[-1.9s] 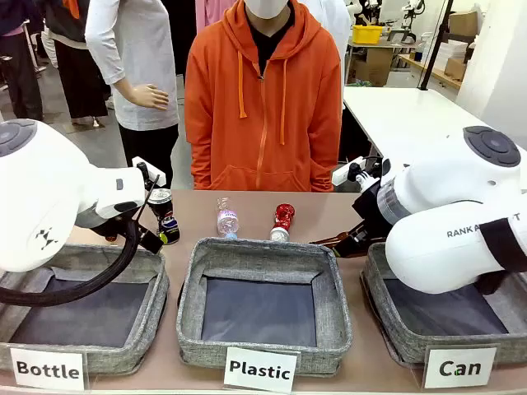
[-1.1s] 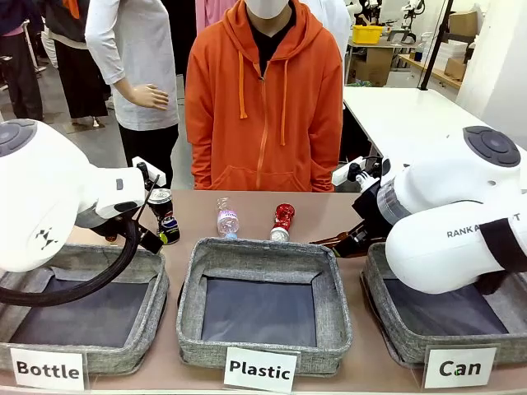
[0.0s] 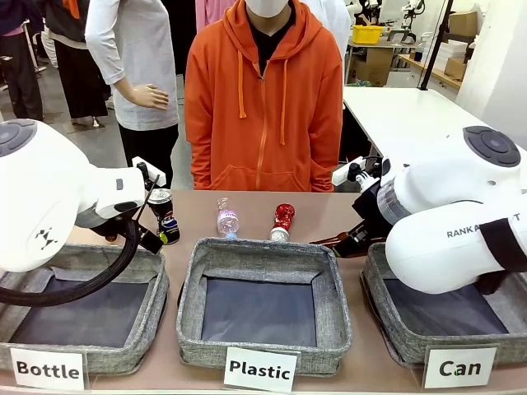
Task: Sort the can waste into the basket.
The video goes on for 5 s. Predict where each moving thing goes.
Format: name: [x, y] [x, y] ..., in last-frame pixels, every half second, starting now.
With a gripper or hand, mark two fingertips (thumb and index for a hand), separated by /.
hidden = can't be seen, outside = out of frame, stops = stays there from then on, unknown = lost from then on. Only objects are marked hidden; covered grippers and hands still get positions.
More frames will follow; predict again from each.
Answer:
small water bottle with pink label: [227, 219] [227, 219] [227, 219] [227, 219] [227, 219] [227, 219] [227, 219] [227, 219] [237, 220] [244, 231] [243, 280]
hand on the left: outside outside outside outside outside outside outside [238, 211]/[227, 212] [243, 209]/[228, 216] [247, 217]/[229, 230] [251, 267]/[232, 278]
robot's left gripper: [158, 250]/[129, 231] [168, 236]/[140, 217] [86, 174]/[76, 177] outside outside outside outside [6, 171]/[13, 188] [80, 207]/[82, 195] [71, 198]/[71, 191] outside
robot's right gripper: [364, 231]/[337, 251] [362, 215]/[334, 235] [425, 186]/[415, 185] outside outside stops

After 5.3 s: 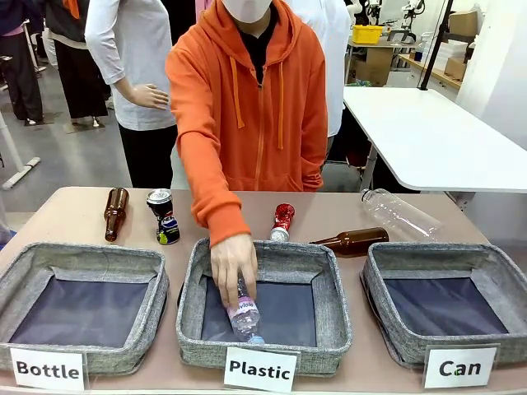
brown glass bottle: [116, 213] [116, 213] [116, 213] [116, 213] [116, 213] [116, 213] [116, 213] [116, 213] [106, 237] [93, 266] [96, 297]
hand on the left: [253, 298]/[234, 308] outside outside outside outside [198, 182]/[193, 189] [162, 185]/[152, 191] [135, 208]/[117, 214] [120, 231]/[100, 241] [108, 254]/[87, 270] [109, 282]/[92, 304]
robot's left gripper: outside [11, 173]/[3, 177] [88, 175]/[71, 171] [122, 204]/[113, 187] [120, 225]/[120, 206] [130, 217]/[131, 200] [50, 197]/[61, 179] outside outside outside outside

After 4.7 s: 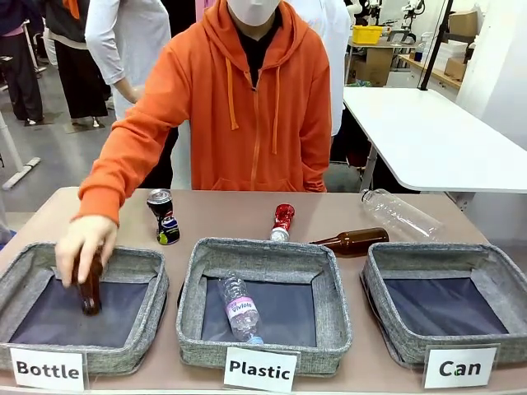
brown glass bottle: [88, 278] [100, 309] [97, 306] [87, 309] [78, 312] [78, 312] [78, 312] [85, 312] [89, 312] stops
hand on the left: [104, 263]/[82, 281] [113, 295]/[100, 319] [110, 167]/[104, 174] outside outside outside outside outside outside outside outside
hand on the right: outside outside outside outside outside outside outside outside [292, 166]/[291, 178] [348, 184]/[364, 188] [368, 199]/[392, 195]
robot's left gripper: outside outside outside outside/[0, 180] [84, 215]/[108, 191] [128, 213]/[135, 194] [143, 218]/[145, 199] [160, 227]/[160, 208] [168, 229]/[168, 210] [176, 224]/[176, 218] [179, 221]/[179, 221]

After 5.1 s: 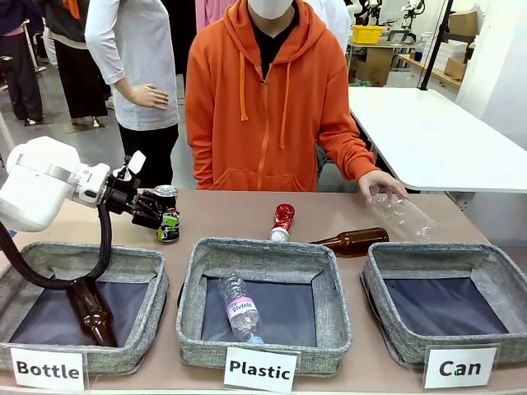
small water bottle with pink label: [240, 309] [240, 309] [240, 309] [230, 310] [219, 311] stops
black Pepsi can: [167, 214] [157, 200] [107, 202] [94, 217] [80, 232] [90, 209] [223, 177] [373, 189] [438, 238] [457, 236] [402, 289]
large clear plastic bottle: [399, 214] [387, 197] [300, 246] [282, 271] [264, 297] [259, 304] stops
hand on the right: [369, 201]/[393, 196] [357, 178]/[390, 174] [299, 207]/[318, 220] [295, 213]/[307, 227] [291, 219]/[295, 234] [285, 182]/[290, 192] outside outside outside outside outside
robot's left gripper: [179, 222]/[179, 219] [169, 210]/[170, 203] [120, 217]/[128, 207] [91, 252]/[99, 237] [92, 253]/[101, 237] [103, 228]/[112, 212] [236, 195]/[235, 180] [391, 201]/[384, 187] [441, 260]/[438, 244] [462, 264]/[456, 239] [468, 267]/[458, 231]

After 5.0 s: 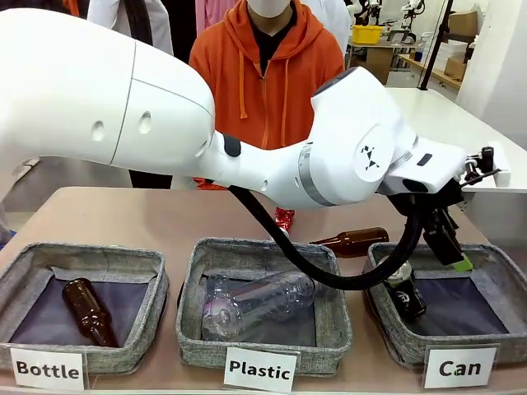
brown glass bottle: [89, 312] [89, 312] [89, 312] [89, 312] [89, 312] [89, 312] [89, 312] [89, 312] [86, 314] [82, 317] [79, 318]
black Pepsi can: [402, 289] [411, 294] [418, 299] [419, 299] stops
brown glass bottle: [352, 243] [352, 243] [351, 239] [344, 223] [337, 207] [319, 190] [262, 174] [204, 158] [167, 217] [131, 276] [116, 298]
hand on the left: outside outside outside outside outside [236, 181]/[230, 190] [227, 169]/[218, 183] [218, 157]/[206, 177] [179, 207]/[160, 226] [141, 257]/[115, 274] [120, 262]/[97, 276]
hand on the right: outside outside outside outside outside [323, 181]/[331, 199] [290, 166]/[290, 180] [256, 151]/[249, 161] [261, 154]/[256, 165] [266, 156]/[262, 168] [262, 160]/[260, 172]
robot's left gripper: [468, 267]/[458, 231] [461, 254]/[457, 213] [323, 201]/[332, 166] [76, 157]/[114, 158] outside/[8, 171] outside/[10, 179] outside/[9, 177] outside/[9, 178] outside outside outside
robot's right gripper: outside outside outside outside [521, 231]/outside [518, 226]/outside [519, 227]/outside [519, 227]/outside [507, 228]/outside [436, 197]/[425, 192] [369, 192]/[341, 181]

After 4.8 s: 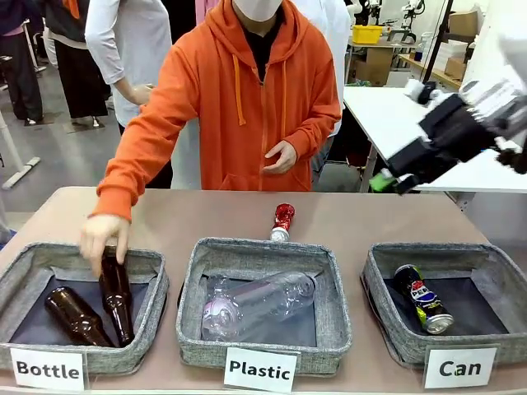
crushed red can: [282, 223] [282, 223] [282, 223] [282, 223] [282, 223] [284, 223] [288, 224] [291, 224] [294, 224] [305, 225] [349, 225]
hand on the right: [265, 156]/[263, 169] [256, 166]/[255, 178] [248, 174]/[247, 186] [245, 175]/[245, 188] [252, 177]/[252, 189] [260, 179]/[261, 190] outside outside outside outside outside
robot's left gripper: outside outside outside/[4, 178] [57, 190]/[79, 218] [36, 174]/[63, 204] stops
robot's right gripper: [400, 194]/[379, 189] [342, 196]/[312, 186] [353, 189]/[322, 178] [319, 210]/[286, 204] [300, 217]/[266, 217] [307, 217]/[274, 219] [311, 222]/[279, 224] [306, 226]/[283, 227] [298, 230]/[288, 230] [298, 228]/[289, 228] [324, 202]/[315, 202]

